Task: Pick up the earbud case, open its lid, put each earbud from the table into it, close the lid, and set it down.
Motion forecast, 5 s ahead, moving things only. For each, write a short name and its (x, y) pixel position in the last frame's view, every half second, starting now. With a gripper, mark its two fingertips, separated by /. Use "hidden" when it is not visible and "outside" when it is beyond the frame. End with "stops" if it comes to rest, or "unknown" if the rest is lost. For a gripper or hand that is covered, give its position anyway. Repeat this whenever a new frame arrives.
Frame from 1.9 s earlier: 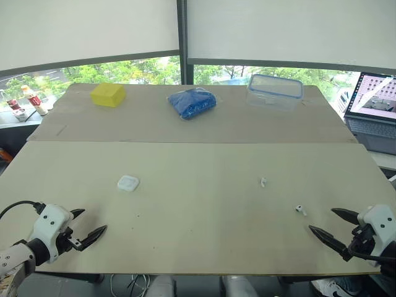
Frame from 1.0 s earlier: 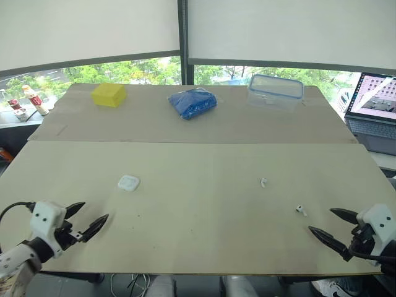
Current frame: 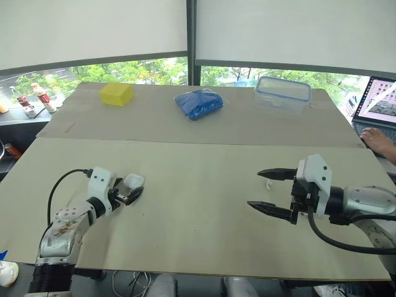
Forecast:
white earbud case: (134, 181) (142, 186) (200, 196) (220, 194) (223, 194) (222, 194) (238, 207) (233, 205) (230, 200) (226, 196) (226, 200)
left gripper: (123, 178)/(144, 187) (135, 182)/(151, 192) (199, 186)/(209, 207) (222, 182)/(222, 209) (225, 181)/(228, 208) (222, 176)/(228, 210) (206, 191)/(209, 218) (220, 196)/(224, 213) (224, 196)/(228, 207) (220, 194)/(226, 203) (220, 197)/(225, 207)
right gripper: (257, 173)/(247, 202) (256, 176)/(245, 204) (239, 189)/(226, 205) (226, 197)/(214, 206) (226, 196)/(220, 200) (226, 195)/(220, 199) (241, 203)/(238, 215) (237, 200)/(234, 212) (239, 196)/(236, 215) (235, 183)/(230, 213) (235, 177)/(227, 206)

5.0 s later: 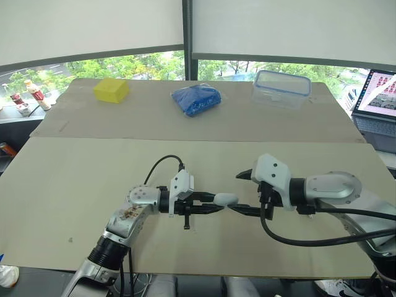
white earbud case: (226, 200) (226, 204) (202, 186) (184, 171) (183, 169) (186, 171) (186, 173) (187, 177) (187, 182) (187, 184) (189, 186)
white earbud: hidden hidden hidden (265, 183) (266, 183) (268, 185) (264, 188) (276, 211) (300, 241) (306, 243) (308, 244)
left gripper: (220, 197)/(225, 207) (220, 202)/(225, 214) (197, 188)/(203, 196) (180, 176)/(188, 181) (178, 174)/(186, 178) (181, 176)/(189, 181) (182, 178)/(189, 183) (182, 182)/(190, 187) (182, 187)/(190, 193) (182, 189)/(190, 195) (185, 191)/(192, 196)
right gripper: (235, 177)/(227, 206) (238, 170)/(228, 197) (292, 192)/(269, 210) (337, 219)/(306, 230) (321, 207)/(295, 215) (274, 183)/(258, 183) (267, 186)/(257, 188) (274, 207)/(271, 213) (294, 237)/(296, 247) (299, 233)/(302, 248) (304, 229)/(305, 248)

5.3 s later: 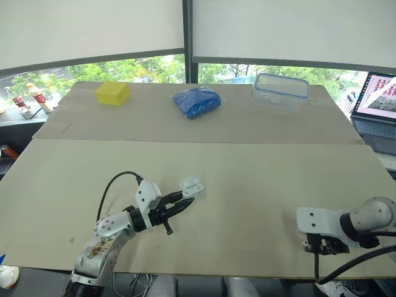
white earbud case: (192, 187) (192, 187) (195, 187) (199, 170) (204, 158) (206, 159) (205, 160) (199, 165) (194, 169) (193, 173) (193, 175)
white earbud: (308, 244) (307, 243) (307, 239) (244, 177) (207, 155) (203, 156) (205, 158) (224, 160) (255, 194) (291, 244) (299, 247)
left gripper: (187, 192)/(195, 198) (188, 192)/(195, 197) (190, 192)/(197, 197) (195, 175)/(203, 180) (201, 163)/(209, 167) (202, 164)/(209, 169) (200, 166)/(207, 171) (194, 170)/(202, 175) (190, 174)/(197, 179) (188, 178)/(196, 184) (188, 180)/(196, 186)
right gripper: (308, 234)/(305, 250) (307, 235)/(304, 248) (304, 235)/(304, 243) (243, 174)/(239, 180) (209, 152)/(203, 154) (203, 153)/(198, 155) (206, 154)/(200, 157) (225, 156)/(219, 160) (255, 190)/(250, 196) (288, 239)/(285, 248) (297, 236)/(293, 253)

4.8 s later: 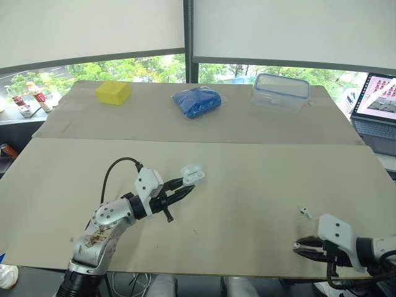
white earbud case: (193, 174) (194, 176) (198, 180) (199, 182) (201, 183) (204, 170) (207, 158) (210, 147) (209, 148) (204, 151) (194, 163)
white earbud: (299, 246) (299, 247) (299, 247) (299, 247) (296, 247) (246, 184) hidden hidden (204, 147) (202, 154) (192, 166)
left gripper: (187, 179)/(196, 185) (189, 181)/(197, 187) (193, 185)/(201, 191) (193, 186)/(201, 193) (195, 187)/(203, 193) (198, 175)/(206, 180) (202, 163)/(209, 169) (205, 153)/(212, 159) (205, 154)/(212, 160) (200, 157)/(207, 161) (189, 168)/(197, 173)
right gripper: (296, 241)/(293, 250) (299, 232)/(295, 256) (304, 235)/(300, 259) (297, 239)/(295, 256) (293, 242)/(293, 252) (245, 180)/(242, 188) (221, 153)/(216, 159) (206, 139)/(200, 142) (206, 143)/(200, 145) (228, 145)/(209, 153) (309, 202)/(289, 214)

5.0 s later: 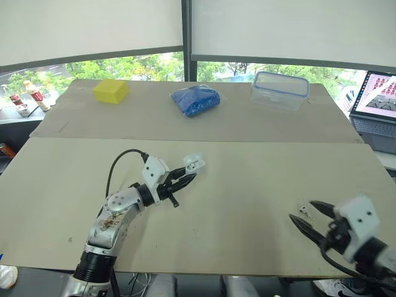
white earbud case: (194, 163) (199, 168) (200, 170) (200, 170) (200, 172) (199, 175) (198, 178) (200, 180) (202, 181) (201, 181) (204, 173)
white earbud: (192, 166) (196, 171) (197, 173) (198, 173) (197, 176) (196, 179) (195, 182) (197, 184) (199, 185) (199, 185) (202, 176)
white earbud: (303, 211) (303, 211) (303, 211) (307, 212) (310, 222) (313, 232) (316, 242) (318, 242) (318, 242) (316, 239) (275, 187)
left gripper: (189, 168)/(197, 173) (193, 172)/(200, 178) (195, 174)/(202, 179) (196, 174)/(203, 179) (195, 177)/(202, 183) (193, 180)/(201, 186) (192, 183)/(200, 189) (194, 185)/(202, 191) (197, 186)/(204, 192) (196, 186)/(204, 192) (199, 178)/(207, 183)
right gripper: (309, 202)/(289, 214) (348, 231)/(322, 245) (321, 198)/(297, 210) (312, 204)/(295, 212) (312, 215)/(301, 224) (311, 226)/(306, 235) (310, 238)/(312, 247) (316, 230)/(318, 249) (318, 234)/(315, 249) (314, 235)/(313, 244) (275, 183)/(272, 191)

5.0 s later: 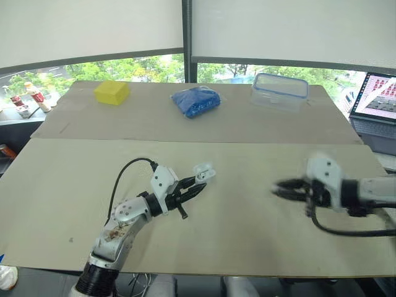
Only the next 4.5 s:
white earbud case: (204, 173) (211, 157) (212, 158) (212, 159) (222, 176) (239, 199) (235, 195) stops
white earbud: (202, 176) (208, 159) (209, 160) (209, 162) (219, 178) (234, 200) hidden hidden hidden hidden
white earbud: (275, 187) (231, 146) (218, 152) (217, 158) (227, 177) (243, 202) hidden hidden hidden hidden
left gripper: (199, 178)/(207, 183) (206, 161)/(213, 166) (207, 162)/(215, 168) (207, 164)/(215, 170) (216, 179)/(223, 186) (230, 198)/(236, 210) (228, 195)/(234, 203) (228, 194)/(234, 201) stops
right gripper: (275, 183)/(272, 191) (232, 142)/(226, 147) (220, 147)/(213, 152) (225, 151)/(215, 159) (255, 151)/(246, 159) (248, 179)/(245, 182) (251, 199)/(250, 201) (252, 200)/(250, 202) (250, 196)/(248, 199) (249, 193)/(247, 195)

